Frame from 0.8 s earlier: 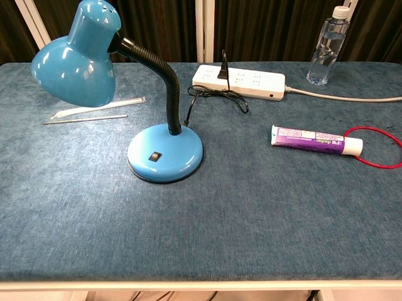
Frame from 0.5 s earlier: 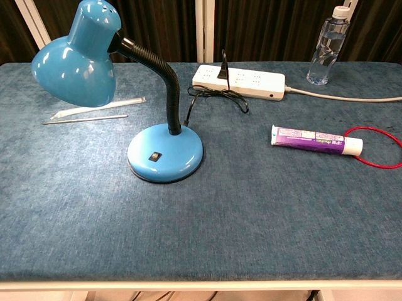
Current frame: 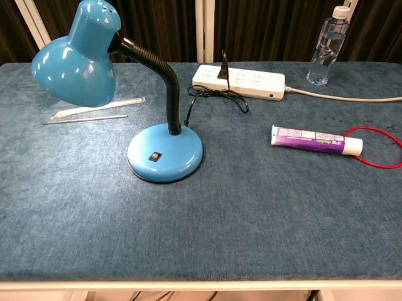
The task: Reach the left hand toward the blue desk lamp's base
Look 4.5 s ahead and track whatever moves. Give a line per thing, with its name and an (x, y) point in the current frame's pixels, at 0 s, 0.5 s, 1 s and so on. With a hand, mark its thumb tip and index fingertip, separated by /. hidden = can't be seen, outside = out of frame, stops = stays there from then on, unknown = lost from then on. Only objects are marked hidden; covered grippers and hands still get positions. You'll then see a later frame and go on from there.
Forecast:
left robot hand: outside outside (52, 194)/(89, 154) (108, 190)/(139, 156) (123, 183)/(152, 153) (127, 184)/(156, 156) (130, 184)/(158, 156) (58, 162)/(85, 129) (0, 144)/(26, 108) outside

